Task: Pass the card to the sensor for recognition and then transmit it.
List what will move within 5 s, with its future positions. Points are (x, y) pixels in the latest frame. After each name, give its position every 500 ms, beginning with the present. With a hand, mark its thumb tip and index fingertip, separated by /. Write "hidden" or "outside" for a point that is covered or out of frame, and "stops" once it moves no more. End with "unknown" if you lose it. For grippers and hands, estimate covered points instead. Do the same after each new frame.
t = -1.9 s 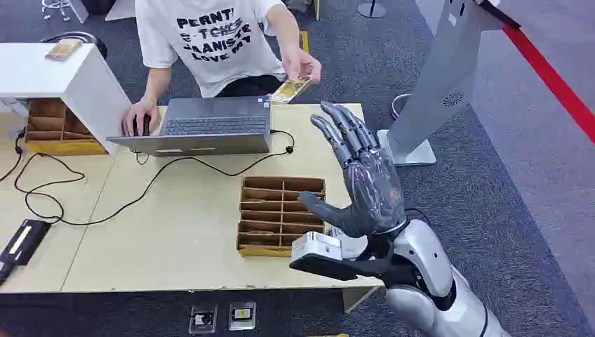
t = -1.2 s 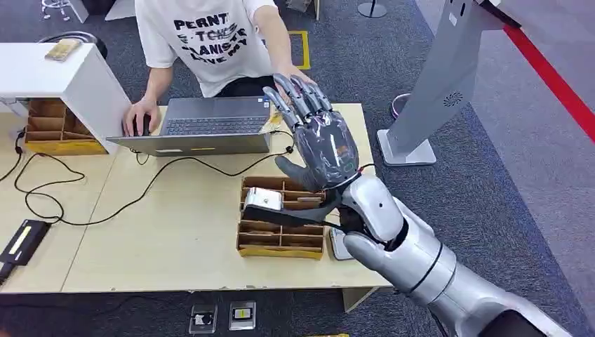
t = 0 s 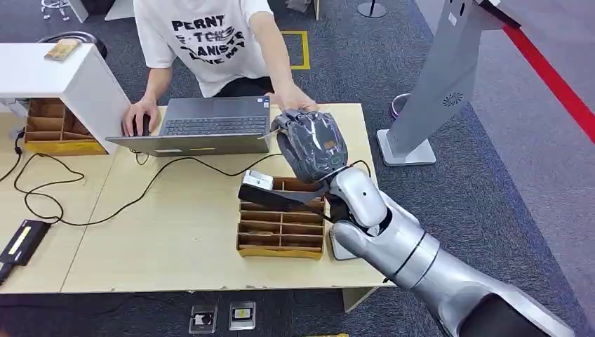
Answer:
yellow printed card: (278, 130) (277, 129) (276, 128) (283, 126) (312, 125) (369, 145) (362, 176) (343, 201) (352, 207) (359, 214) (360, 221)
robot hand: (282, 138)/(274, 124) (281, 135)/(277, 120) (281, 132)/(279, 116) (290, 124)/(289, 109) (324, 118)/(321, 103) (382, 141)/(380, 127) (371, 170)/(370, 155) (351, 194)/(349, 180) (357, 201)/(356, 187) (364, 208)/(365, 193) (364, 216)/(366, 201)
human hand on the right: (280, 115)/(297, 119) (276, 109)/(290, 114) (273, 104)/(284, 108) (269, 99)/(278, 104) stops

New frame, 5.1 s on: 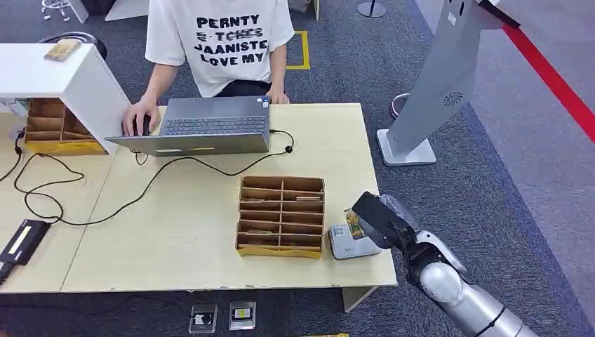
yellow printed card: (360, 222) (361, 227) (359, 228) (357, 231) (357, 234) (358, 232) (360, 225) (363, 219) (364, 209) (358, 186) (312, 148)
robot hand: (363, 218)/(366, 203) (364, 223)/(366, 209) (363, 224)/(365, 209) (361, 227)/(363, 213) (360, 229)/(363, 215) (360, 228)/(363, 214) (364, 222)/(365, 206) (367, 215)/(367, 199) (368, 206)/(367, 189) (361, 182)/(358, 167) (316, 145)/(312, 126)
human hand on the right: (268, 97)/(275, 103) (268, 97)/(275, 103) (268, 97)/(275, 103) (268, 97)/(275, 103) (268, 97)/(275, 103) (268, 97)/(275, 103) (267, 97)/(275, 103) (267, 97)/(274, 103) (267, 93)/(274, 100) (270, 72)/(272, 84) (273, 75)/(274, 92)

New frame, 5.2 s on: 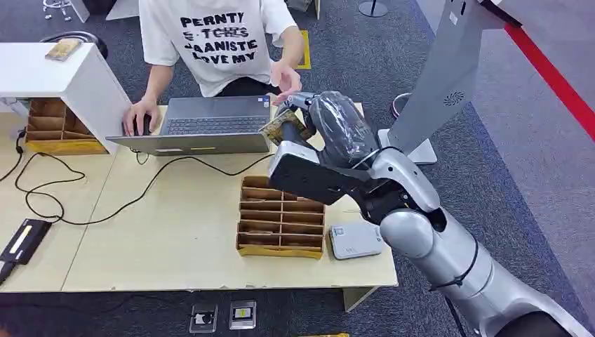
yellow printed card: (283, 128) (263, 113) (271, 121) (275, 122) hidden hidden hidden (326, 116) stops
robot hand: (287, 127)/(284, 105) (268, 115)/(261, 93) (275, 124)/(268, 103) (282, 135)/(277, 103) (282, 146)/(278, 93) (290, 157)/(292, 92) (316, 184)/(320, 109) (331, 215)/(330, 146) (334, 236)/(326, 171) (327, 240)/(319, 175) (321, 243)/(311, 180)
human hand on the right: (274, 83)/(276, 101) (262, 93)/(273, 102) (270, 110)/(283, 116) (287, 111)/(300, 115) (310, 108)/(322, 113) (320, 110)/(331, 115) (321, 112)/(331, 115) (322, 117)/(330, 117) stops

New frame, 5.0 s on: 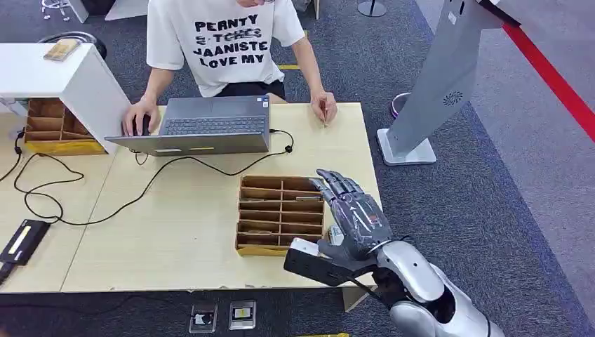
robot hand: (321, 243)/(311, 180) (314, 230)/(304, 181) (307, 217)/(297, 182) (306, 210)/(301, 177) (311, 204)/(308, 171) (314, 206)/(310, 173) (316, 212)/(309, 182) (316, 214)/(308, 185) (317, 213)/(308, 185) (318, 211)/(310, 186) (320, 208)/(313, 188)
human hand on the right: (322, 118)/(328, 121) (323, 119)/(329, 121) (324, 119)/(330, 121) (322, 117)/(329, 117) (322, 116)/(329, 115) (321, 115)/(328, 114) (320, 115)/(328, 115) (321, 115)/(328, 114) (317, 109)/(326, 102) stops

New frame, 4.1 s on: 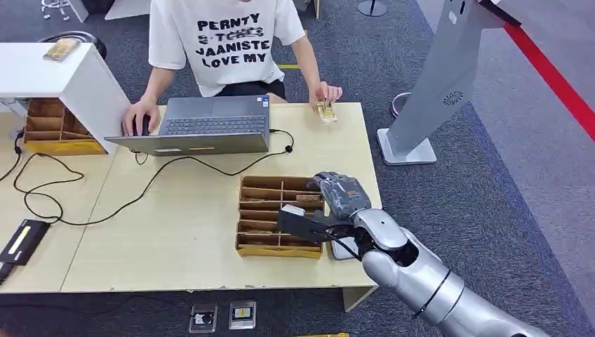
colourful printed card: (308, 200) (309, 200) (311, 201) (312, 201) (318, 190) (324, 178) (324, 166) (305, 148) (274, 119) (260, 113) (268, 102)
robot hand: (317, 213)/(308, 184) (319, 210)/(311, 186) (320, 208)/(314, 188) (322, 205)/(317, 190) (328, 190)/(323, 177) (334, 175)/(328, 165) (338, 158)/(332, 150) (334, 133)/(325, 126) (301, 94)/(297, 82) (284, 88)/(281, 73) (297, 99)/(297, 74)
human hand on the right: (316, 108)/(325, 100) (318, 109)/(327, 101) (320, 109)/(328, 103) (322, 110)/(330, 105) (319, 110)/(329, 108) (316, 111)/(327, 111) (314, 111)/(326, 114) (315, 113)/(325, 116) (306, 93)/(318, 101) (270, 77)/(279, 87) (265, 101)/(262, 115)

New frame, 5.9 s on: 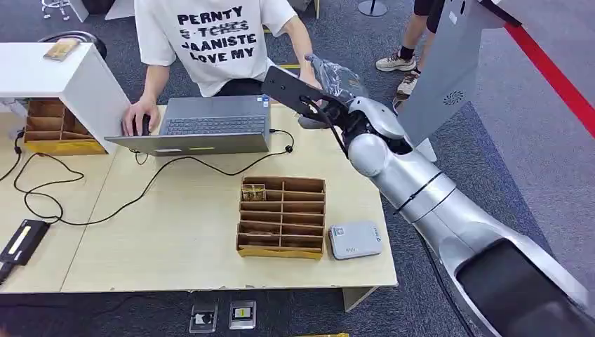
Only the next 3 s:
robot hand: (301, 122)/(308, 57) (301, 119)/(306, 52) (300, 115)/(306, 48) (321, 144)/(344, 81) (341, 173)/(382, 114) (365, 198)/(408, 146) (390, 211)/(413, 170)
human hand on the right: (306, 97)/(319, 107) (303, 99)/(315, 107) (293, 96)/(303, 100) (282, 96)/(291, 101) (271, 96)/(279, 102) (264, 96)/(272, 102) (263, 97)/(272, 101)

